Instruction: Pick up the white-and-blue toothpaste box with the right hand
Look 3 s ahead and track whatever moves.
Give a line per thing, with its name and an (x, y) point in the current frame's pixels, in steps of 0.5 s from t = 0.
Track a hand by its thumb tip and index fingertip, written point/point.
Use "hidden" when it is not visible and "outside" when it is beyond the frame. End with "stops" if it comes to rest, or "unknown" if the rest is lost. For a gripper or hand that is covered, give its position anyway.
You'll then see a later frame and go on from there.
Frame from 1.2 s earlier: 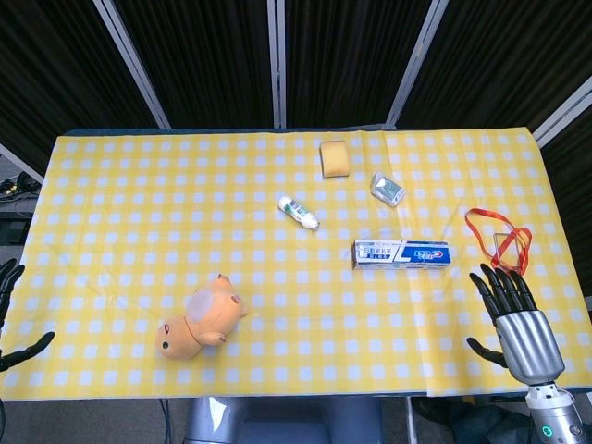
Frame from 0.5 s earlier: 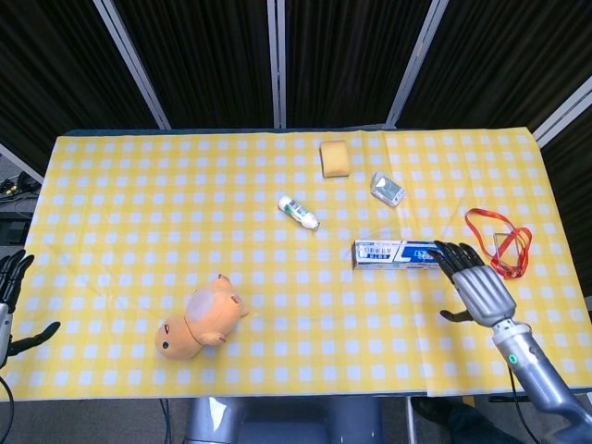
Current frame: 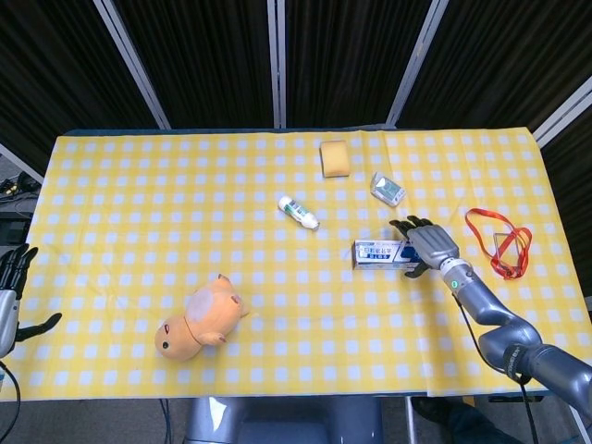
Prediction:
white-and-blue toothpaste box: (401, 254) (398, 257) (395, 244) (406, 210) (418, 178) (418, 201) (404, 245)
right robot hand: (406, 275)/(390, 222) (401, 268)/(392, 239) (399, 256)/(388, 225) (403, 227)/(383, 195) (419, 199)/(377, 184) (418, 218)/(386, 195) (405, 260)/(387, 214)

